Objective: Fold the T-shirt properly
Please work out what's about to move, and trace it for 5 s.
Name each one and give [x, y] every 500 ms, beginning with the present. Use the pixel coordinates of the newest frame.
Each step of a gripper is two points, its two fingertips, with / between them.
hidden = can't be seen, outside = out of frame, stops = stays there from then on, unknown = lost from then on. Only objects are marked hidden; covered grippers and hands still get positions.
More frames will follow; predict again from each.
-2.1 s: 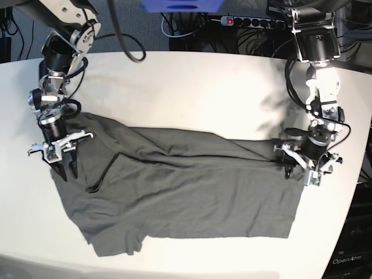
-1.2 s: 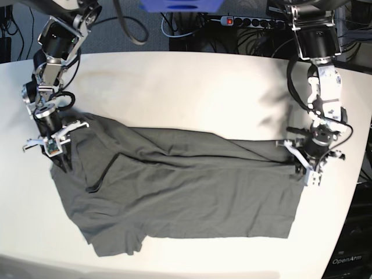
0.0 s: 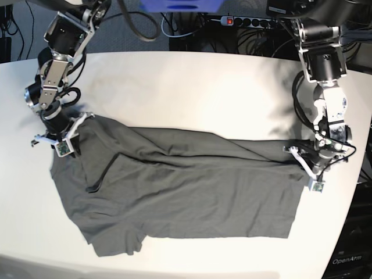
dark grey T-shirt: [174, 185] [174, 185] [175, 183] [177, 178] [178, 172] [179, 164] [179, 151] [180, 140] [180, 135] [180, 131] [181, 128]
left gripper: [74, 158]/[78, 155] [72, 154]/[76, 152] [70, 149]/[75, 146] [70, 141]/[75, 139] [67, 131]/[72, 129] [63, 119]/[68, 117] [59, 106]/[64, 104] [57, 95]/[61, 93] [56, 90]/[61, 88] [56, 87]/[61, 85] [56, 86]/[61, 84]
right gripper: [302, 169]/[306, 170] [295, 166]/[300, 168] [294, 160]/[298, 163] [298, 150]/[303, 152] [301, 144]/[305, 146] [303, 137]/[307, 140] [306, 126]/[310, 129] [309, 116]/[313, 118] [311, 108]/[315, 110] [310, 100]/[315, 102] [312, 95]/[316, 97]

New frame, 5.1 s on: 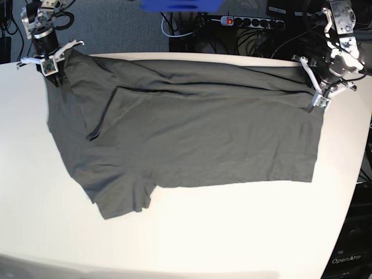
left gripper: [56, 86]/[61, 84] [55, 88]/[59, 86] [53, 90]/[58, 88] [51, 92]/[56, 90] [51, 94]/[56, 92] [49, 103]/[54, 101] [48, 118]/[53, 116] [53, 132]/[58, 130] [55, 128]/[60, 126] [56, 125]/[61, 123] [53, 123]/[58, 120]
right gripper: [312, 94]/[317, 96] [312, 94]/[317, 96] [312, 94]/[317, 96] [312, 94]/[317, 97] [309, 95]/[319, 99] [324, 122]/[338, 128] [336, 153]/[353, 161] [319, 171]/[341, 180] [311, 183]/[336, 188] [309, 188]/[336, 190] [304, 183]/[330, 184]

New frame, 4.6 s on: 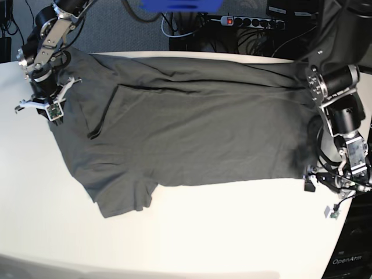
left gripper: [56, 124]/[61, 122] [52, 122]/[57, 120] [52, 119]/[58, 117] [53, 117]/[58, 115] [53, 117]/[58, 115] [53, 117]/[58, 115] [48, 124]/[54, 122] [43, 142]/[49, 140] [48, 181]/[54, 179] [73, 189]/[79, 186] [90, 191]/[95, 186]
right gripper: [309, 189]/[335, 191] [303, 182]/[329, 182] [304, 187]/[330, 185] [301, 182]/[327, 181] [300, 183]/[327, 181] [305, 183]/[319, 180] [308, 181]/[315, 180] [309, 179]/[313, 179] stops

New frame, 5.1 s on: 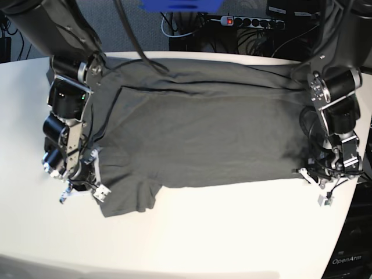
left gripper: [91, 191]/[96, 186] [91, 201]/[96, 194] [82, 209]/[99, 188] [78, 213]/[100, 188] [79, 220]/[102, 193] [78, 218]/[101, 193] [77, 214]/[99, 191] [79, 209]/[101, 185] [84, 205]/[103, 179] [86, 206]/[102, 176] [80, 217]/[95, 188]
right gripper: [307, 178]/[312, 178] [305, 179]/[309, 180] [302, 180]/[307, 180] stops

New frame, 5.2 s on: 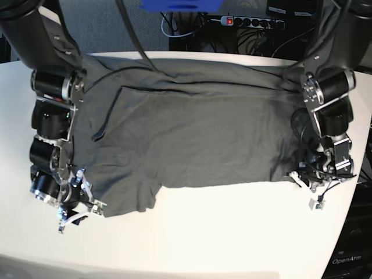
left gripper: [76, 224]/[91, 196] [88, 209]/[99, 181] [96, 207]/[105, 179] [101, 206]/[109, 178] [105, 201]/[113, 174] [108, 200]/[116, 174] [110, 197]/[115, 178] [110, 186]/[113, 181] [103, 177]/[106, 172] [87, 167]/[91, 159] [78, 164]/[84, 150]

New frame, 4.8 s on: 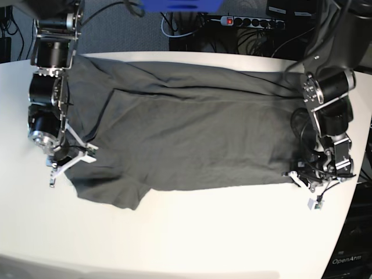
left gripper: [74, 161]/[80, 148] [83, 168]/[90, 152] [91, 176]/[100, 156] [94, 186]/[104, 162] [92, 195]/[101, 169] [94, 196]/[102, 171] [96, 192]/[102, 172] [98, 186]/[102, 174] [99, 180]/[102, 175] [96, 172]/[99, 168] [94, 164]/[96, 160]
right gripper: [299, 180]/[304, 180] [298, 177]/[303, 178] [297, 174]/[301, 175] [296, 173]/[301, 174] [296, 173]/[301, 174] [296, 173]/[301, 174] [295, 173]/[300, 174] [295, 173]/[299, 174] [294, 173]/[299, 174] [294, 173]/[299, 174] [296, 168]/[301, 170]

